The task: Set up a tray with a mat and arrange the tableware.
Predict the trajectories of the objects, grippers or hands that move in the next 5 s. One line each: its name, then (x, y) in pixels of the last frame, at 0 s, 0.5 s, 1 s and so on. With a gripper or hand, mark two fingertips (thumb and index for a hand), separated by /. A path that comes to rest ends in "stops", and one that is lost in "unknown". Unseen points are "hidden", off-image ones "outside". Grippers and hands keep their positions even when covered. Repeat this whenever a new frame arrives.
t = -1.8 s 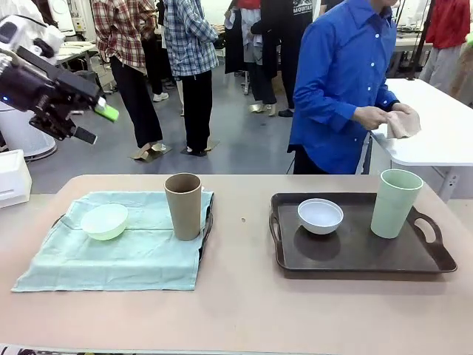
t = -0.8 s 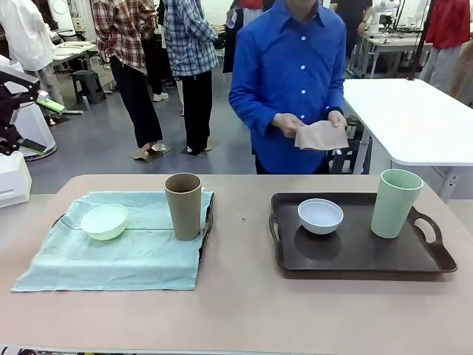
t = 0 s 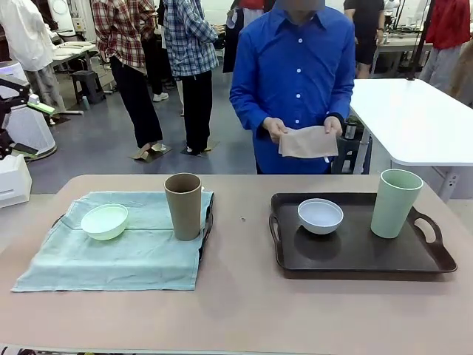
beige cloth mat: (308, 142) (330, 148) (347, 153) (346, 151) (340, 151) (328, 149) (316, 139) (308, 133) (304, 136) (304, 138) (309, 141)
hand on the left: (287, 131)/(282, 137) (309, 135)/(303, 140) (325, 137)/(319, 142) (323, 136)/(317, 142) (318, 135)/(312, 141) (308, 130)/(302, 135) (306, 113)/(301, 120) (311, 102)/(306, 109) (314, 106)/(308, 113) (312, 109)/(308, 115) (301, 113)/(305, 117)
hand on the right: (327, 131)/(333, 134) (351, 137)/(358, 141) (368, 143)/(374, 146) (369, 142)/(375, 145) (364, 142)/(370, 145) (349, 142)/(356, 145) (337, 142)/(343, 148) (332, 127)/(336, 136) (322, 112)/(321, 118) (317, 112)/(315, 115) (324, 111)/(325, 117)
robot's left gripper: (51, 117)/(37, 155) (23, 125)/(11, 165) (22, 125)/(10, 165) (23, 126)/(10, 166) (22, 126)/(10, 166) (22, 126)/(10, 166) (24, 126)/(11, 165) (60, 114)/(37, 145) (120, 113)/(87, 132) (196, 141)/(156, 143) (192, 136)/(152, 139)

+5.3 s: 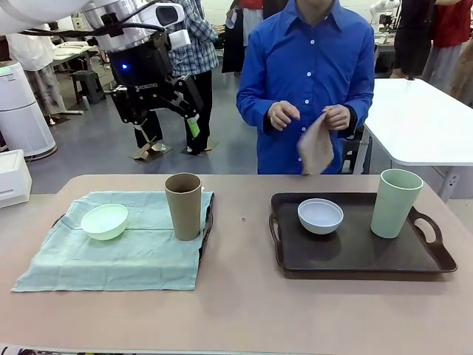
beige cloth mat: (316, 146) (320, 143) (322, 142) (313, 144) (316, 143) (320, 137) (316, 134) (315, 134) (317, 132) (319, 130) (327, 131)
hand on the left: (291, 116)/(299, 118) (314, 104)/(318, 118) (321, 104)/(325, 115) (306, 111)/(310, 118) (283, 113)/(282, 119) (269, 109)/(270, 115) (269, 107)/(272, 113) (276, 102)/(279, 108) (284, 97)/(287, 103) (292, 91)/(296, 97) (290, 95)/(293, 100)
hand on the right: (324, 109)/(326, 116) (324, 108)/(325, 114) (322, 108)/(322, 113) (326, 109)/(327, 113) (350, 109)/(351, 113) (370, 105)/(374, 109) (368, 118)/(371, 123) (357, 119)/(357, 125) (345, 105)/(345, 111) (333, 90)/(332, 97) (342, 85)/(343, 91)
robot's left gripper: (194, 136)/(154, 139) (262, 133)/(224, 139) (304, 155)/(264, 155) (319, 175)/(280, 171) (319, 164)/(280, 162) (322, 169)/(283, 167) (322, 174)/(286, 173) (327, 190)/(293, 189) (330, 191)/(296, 189) (331, 187)/(298, 185) (324, 193)/(291, 191)
robot's right gripper: outside outside outside outside outside outside outside (462, 159)/outside (442, 172)/(463, 196) (439, 172)/(459, 193) (430, 176)/(452, 196)

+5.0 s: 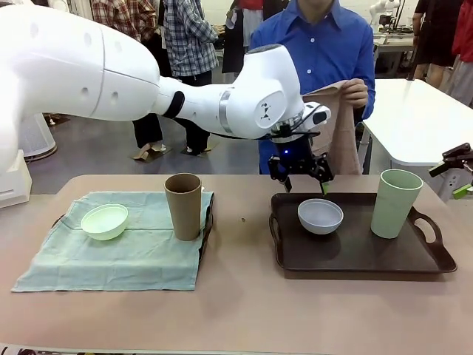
pale blue bowl: (320, 216) (320, 216) (320, 216) (320, 216) (320, 216) (320, 216) (320, 216) (320, 216) (322, 215) (326, 213) (339, 195)
tall green cup: (395, 203) (395, 203) (395, 203) (391, 202) (388, 201) (388, 202) (388, 202) (388, 203) (388, 203) (393, 198) (413, 175)
beige cloth mat: (327, 131) (303, 133) (298, 137) (298, 137) (300, 137) (301, 144) (311, 146) (314, 140) (317, 128) (320, 117) (325, 125)
hand on the left: (290, 95)/(293, 100) (291, 96)/(295, 102) (293, 95)/(297, 101) (295, 95)/(299, 101) (292, 97)/(295, 103) (280, 102)/(282, 108) (268, 108)/(265, 113) (259, 104)/(253, 108) (255, 84)/(248, 87) (255, 59)/(250, 66) (258, 80)/(255, 86)
hand on the right: (342, 85)/(343, 91) (336, 103)/(341, 109) (318, 98)/(316, 104) (315, 95)/(314, 102) (315, 100)/(315, 105) (327, 106)/(326, 111) (355, 104)/(356, 110) (371, 94)/(373, 103) (383, 74)/(383, 82) (388, 56)/(386, 64) (395, 72)/(392, 83)
robot's left gripper: (324, 193)/(291, 191) (321, 195)/(288, 192) (316, 197)/(283, 194) (311, 201)/(278, 198) (307, 208)/(276, 204) (310, 210)/(279, 207) (313, 217)/(289, 215) (310, 222)/(295, 221) (307, 220)/(301, 220) (307, 217)/(304, 217) (317, 203)/(314, 203)
robot's right gripper: (430, 176)/(452, 196) (418, 185)/(440, 202) (407, 185)/(429, 202) (394, 188)/(413, 204) (385, 196)/(404, 212) (381, 203)/(401, 218) (377, 205)/(392, 217) (377, 207)/(389, 217) (378, 209)/(387, 216) (380, 209)/(389, 216) (397, 175)/(418, 193)

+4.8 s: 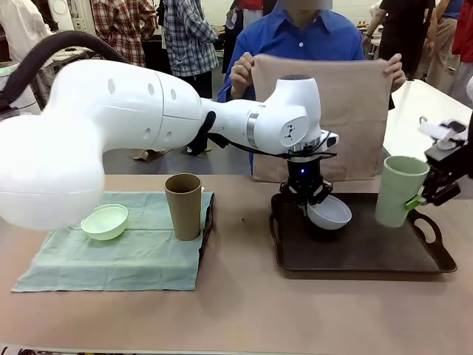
pale blue bowl: (329, 212) (354, 171) (352, 156) (354, 156) (356, 157) (357, 157) (357, 157) (357, 157) (356, 157) (354, 158) (341, 179)
tall green cup: (401, 190) (432, 152) (443, 137) (443, 138) (442, 138) (442, 139) (442, 139) (442, 139) (442, 140) (440, 146) (424, 170)
beige cloth mat: (321, 119) (331, 134) (343, 164) (350, 194) (358, 224) (364, 248) (363, 247) stops
hand on the left: (253, 60)/(251, 67) (265, 111)/(261, 115) (279, 149)/(282, 160) (276, 168)/(276, 182) (272, 188)/(270, 204) (272, 201)/(266, 216) (280, 190)/(270, 195) (283, 176)/(277, 180) (287, 164)/(284, 170) (268, 175)/(265, 182) (271, 173)/(267, 181)
hand on the right: (389, 61)/(385, 71) (404, 89)/(402, 101) (398, 152)/(395, 163) (413, 172)/(416, 185) (427, 192)/(437, 207) (432, 205)/(445, 219) (401, 194)/(414, 195) (372, 174)/(378, 177) (339, 156)/(336, 163) (350, 169)/(353, 177) (356, 173)/(360, 181)
robot's left gripper: (309, 215)/(307, 215) (330, 177)/(327, 177) (328, 159)/(325, 159) (332, 160)/(329, 160) (332, 160)/(329, 160) (332, 160)/(329, 160) (332, 160)/(329, 160) (332, 160)/(329, 160) (332, 159)/(329, 160) (330, 162)/(327, 162) (321, 184)/(319, 184)
robot's right gripper: (386, 192)/(405, 208) (413, 154)/(436, 175) (426, 139)/(453, 162) (424, 141)/(451, 164) (424, 141)/(451, 164) (424, 141)/(452, 164) (424, 141)/(452, 164) (424, 141)/(452, 164) (424, 141)/(452, 164) (421, 148)/(448, 172) (403, 170)/(426, 192)

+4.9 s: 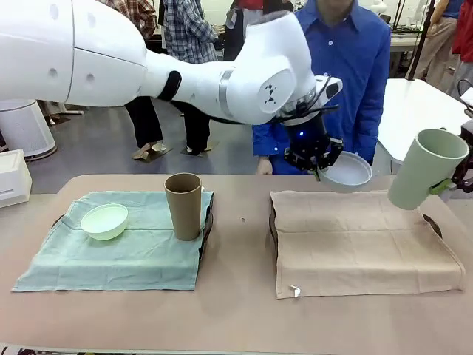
pale blue bowl: (344, 172) (330, 199) (325, 206) (325, 213) (326, 217) (325, 220) stops
tall green cup: (426, 168) (414, 181) (408, 194) (406, 200) (406, 203) stops
hand on the left: (271, 173)/(266, 181) (274, 173)/(270, 181) (267, 174)/(263, 181) (254, 174)/(250, 182) (247, 174)/(242, 182) stops
hand on the right: (356, 173)/(359, 180) (356, 175)/(361, 182) (351, 175)/(355, 183) (338, 175)/(342, 182) (330, 174)/(335, 182) (328, 174)/(334, 182) stops
robot's left gripper: (323, 178)/(321, 178) (310, 205)/(308, 206) (304, 211)/(302, 211) (308, 216)/(306, 216) (310, 221)/(307, 221) (321, 222)/(294, 223) (317, 223)/(293, 223) (314, 201)/(280, 202) (302, 169)/(266, 171) (278, 145)/(237, 142) (275, 144)/(233, 141)
robot's right gripper: (406, 168)/(430, 191) (396, 181)/(416, 202) (391, 195)/(410, 215) (392, 201)/(410, 220) (392, 203)/(410, 222) (392, 202)/(412, 222) (407, 206)/(423, 223) (462, 188)/(463, 203) outside/(454, 152) outside/(450, 136) outside/(462, 132)

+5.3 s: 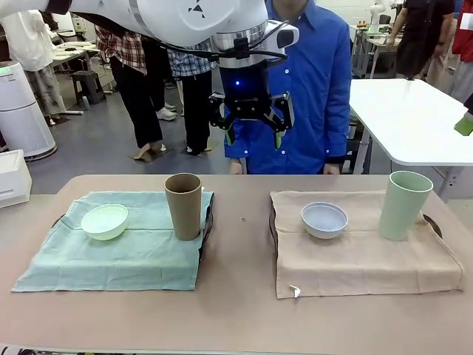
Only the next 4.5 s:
hand on the left: (242, 174)/(238, 182) (233, 175)/(230, 182) stops
hand on the right: (324, 174)/(329, 182) (315, 173)/(320, 181) (314, 172)/(318, 180) stops
robot's left gripper: (276, 145)/(234, 142) (276, 144)/(234, 141) (275, 144)/(234, 141) (242, 136)/(202, 135) (180, 109)/(145, 126) (139, 98)/(112, 129) (148, 97)/(120, 128) (92, 75)/(81, 123) outside outside
robot's right gripper: outside/(462, 132) outside/(462, 132) outside/(462, 132) outside/(472, 157) outside outside outside outside outside outside

